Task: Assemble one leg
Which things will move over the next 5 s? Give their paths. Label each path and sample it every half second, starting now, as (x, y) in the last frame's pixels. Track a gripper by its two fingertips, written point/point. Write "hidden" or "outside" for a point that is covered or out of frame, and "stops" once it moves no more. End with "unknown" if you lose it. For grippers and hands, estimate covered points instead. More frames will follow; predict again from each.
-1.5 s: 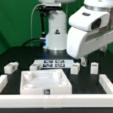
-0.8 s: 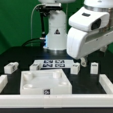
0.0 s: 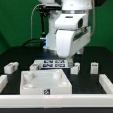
white square tabletop: (45, 83) (45, 83) (45, 83) (45, 83) (45, 83) (45, 83) (45, 82) (44, 82) (48, 82) (53, 82) (62, 84)
gripper: (74, 66)/(81, 60) (66, 68)/(70, 61) (58, 69)/(58, 62) (53, 71)/(50, 64) (47, 76)/(45, 68) (48, 77)/(46, 70) (47, 74)/(47, 72) (47, 74)/(46, 73) (53, 73)/(53, 72) (61, 75)/(61, 74) (77, 75)/(77, 75)

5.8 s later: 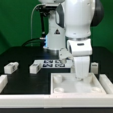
gripper: (78, 78)/(78, 76) (79, 82)/(77, 73) (79, 79)/(77, 71) (78, 67)/(77, 61) (75, 67)/(81, 61) (77, 65)/(91, 61) (85, 63)/(101, 63) (85, 63)/(101, 63) (85, 62)/(100, 63) (85, 61)/(100, 62) (87, 64)/(103, 64)

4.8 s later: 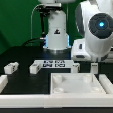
white table leg with markers: (94, 68) (94, 68) (94, 68) (94, 68) (94, 68) (95, 57) (95, 58) (91, 55) (91, 54) (90, 61) (90, 65)
gripper: (88, 62)/(103, 62) (87, 66)/(102, 67) (88, 66)/(101, 67) (91, 66)/(98, 67) (91, 66)/(98, 66) (91, 55)/(99, 54) (91, 62)/(98, 62) (86, 52)/(94, 51) (86, 52)/(94, 50) (84, 61)/(93, 60) (82, 62)/(90, 62)

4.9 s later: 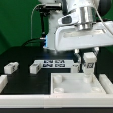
white table leg with markers: (89, 64) (95, 69) (99, 72) (99, 73) (97, 74) (96, 73) (96, 72) (96, 73) (97, 74) (97, 75) (97, 77)
gripper: (83, 63)/(92, 62) (86, 66)/(95, 65) (93, 71)/(102, 70) (94, 72)/(103, 70) (90, 74)/(99, 73) (91, 71)/(100, 70) (90, 71)/(98, 70) (94, 73)/(103, 71) (93, 73)/(102, 72) (90, 74)/(99, 73) (90, 77)/(99, 75)

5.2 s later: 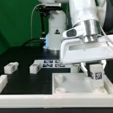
white table leg with markers: (97, 78) (102, 80) stops
gripper: (91, 77)/(100, 76) (87, 77)/(104, 75) (86, 77)/(106, 75) (87, 72)/(108, 70) (89, 74)/(109, 70) (88, 72)/(109, 68) (90, 71)/(112, 69) (92, 72)/outside (91, 78)/outside (91, 79)/outside (97, 79)/(108, 78)

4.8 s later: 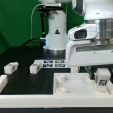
white square tabletop: (79, 86) (79, 86) (81, 86) stops
white table leg with markers: (102, 80) (102, 80) (100, 80) (100, 79) (103, 79) (105, 79) (105, 79) (105, 79) (105, 79) (105, 79) (104, 78)
gripper: (95, 79)/(110, 78) (97, 79)/(108, 78) (97, 77)/(107, 78) (98, 75)/(104, 78) (104, 74)/(106, 77) (103, 73)/(110, 79) (98, 73)/outside (95, 77)/outside (99, 77)/(112, 77) (100, 77)/(111, 77) (101, 75)/(108, 78)

